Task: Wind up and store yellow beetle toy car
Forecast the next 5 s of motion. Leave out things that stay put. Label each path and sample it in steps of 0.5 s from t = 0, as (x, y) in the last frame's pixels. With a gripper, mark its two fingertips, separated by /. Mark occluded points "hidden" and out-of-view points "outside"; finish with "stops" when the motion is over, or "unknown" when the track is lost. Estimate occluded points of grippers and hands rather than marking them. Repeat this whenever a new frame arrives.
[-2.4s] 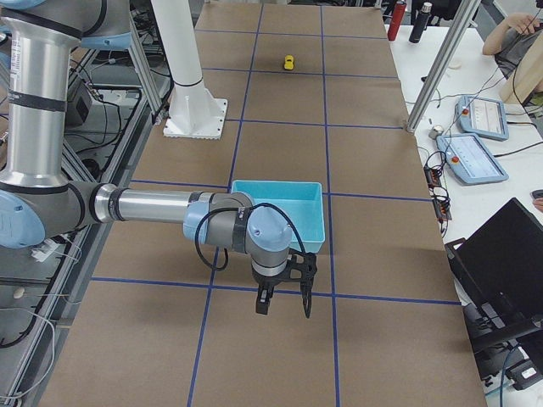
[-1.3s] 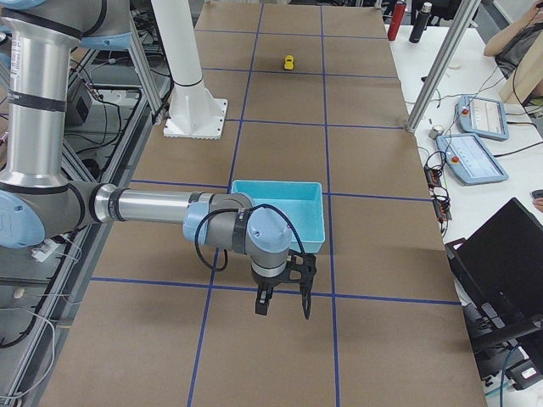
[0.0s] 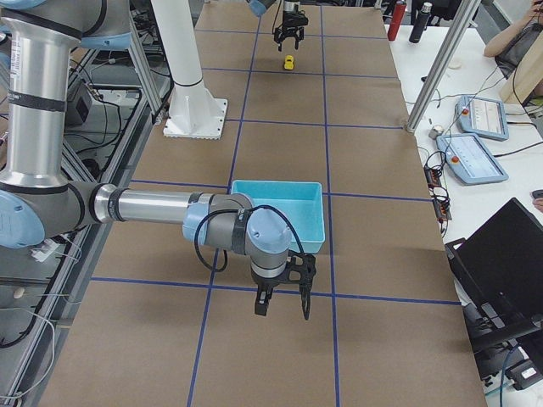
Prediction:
yellow beetle toy car: (288, 63) (288, 63) (288, 63) (288, 63) (288, 63) (288, 63) (289, 63) (290, 63) (293, 66) (300, 80) (300, 84)
robot's left gripper: (296, 50)/(281, 51) (283, 53)/(266, 52) (288, 55)/(272, 53) (294, 56)/(279, 54) (298, 58)/(283, 56) (298, 59)/(283, 58) (297, 61)/(284, 60) (295, 63)/(287, 62) (298, 66)/(290, 65) (305, 80)/(297, 80) (303, 89)/(295, 88)

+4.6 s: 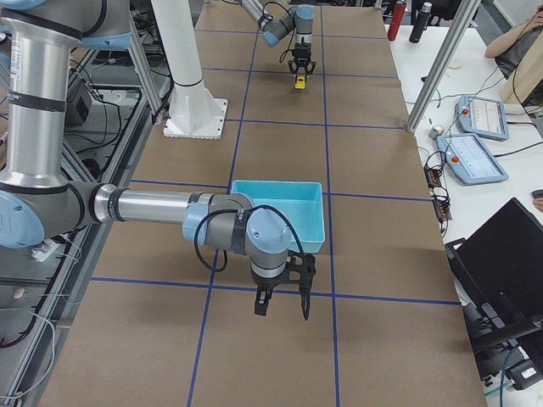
yellow beetle toy car: (300, 81) (299, 85) (299, 87) (299, 86) (299, 85) (299, 85) (294, 103) (290, 124) (286, 140) stops
robot's left gripper: (305, 82)/(297, 82) (303, 89)/(294, 88) (303, 88)/(295, 87) (303, 86)/(295, 85) (304, 84)/(296, 82) (308, 81)/(295, 78) (314, 76)/(298, 74) (325, 59)/(309, 58) (332, 28)/(318, 30) outside/(314, 2) outside
robot's right gripper: (270, 275)/(263, 307) (270, 275)/(263, 307) (270, 275)/(263, 307) (270, 275)/(263, 307) (270, 275)/(263, 307) (270, 275)/(264, 307) (271, 275)/(264, 307) (271, 275)/(264, 307) (271, 275)/(264, 307) (271, 275)/(264, 307) (279, 273)/(275, 305)

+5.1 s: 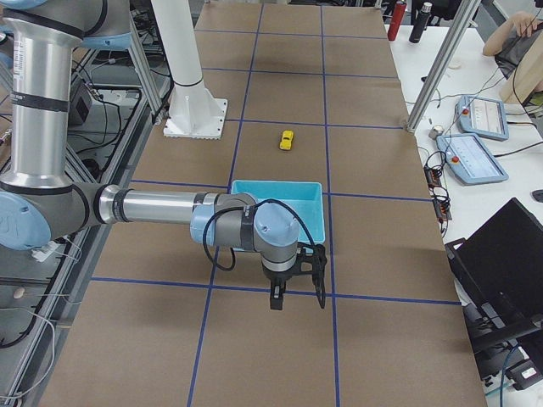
robot's right gripper: (283, 268)/(280, 300) (299, 232)/(307, 258) (306, 186)/(320, 206) (301, 147)/(317, 165) (291, 123)/(310, 134) (285, 135)/(305, 139) (278, 138)/(298, 142) (274, 141)/(293, 144) (277, 145)/(296, 146) stops

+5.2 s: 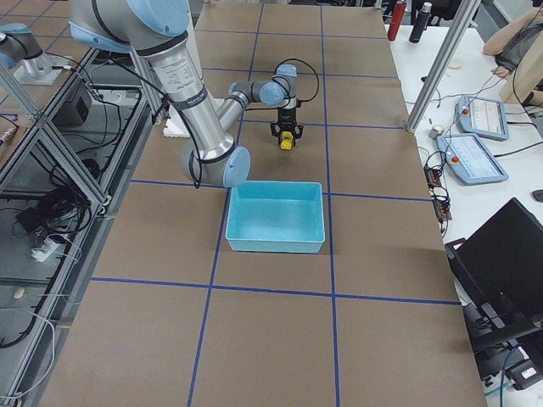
yellow beetle toy car: (287, 140) (287, 137) (286, 144) (285, 156) (284, 168) (276, 197) (275, 221) (277, 230) (277, 231) (277, 231) hidden
robot's right gripper: (280, 144)/(294, 146) (281, 143)/(292, 144) (283, 140)/(294, 142) (279, 152)/(291, 153) (278, 173)/(291, 175) (269, 203)/(282, 205) (261, 213)/(284, 217) (265, 212)/(290, 218) (291, 231)/(313, 248) (303, 254)/(304, 282) (294, 268)/(288, 297)

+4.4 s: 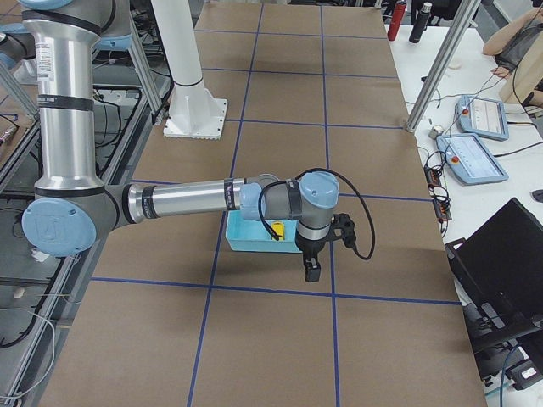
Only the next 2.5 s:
robot's right gripper: (302, 252)/(308, 280) (295, 267)/(289, 296) (293, 268)/(286, 298) stops

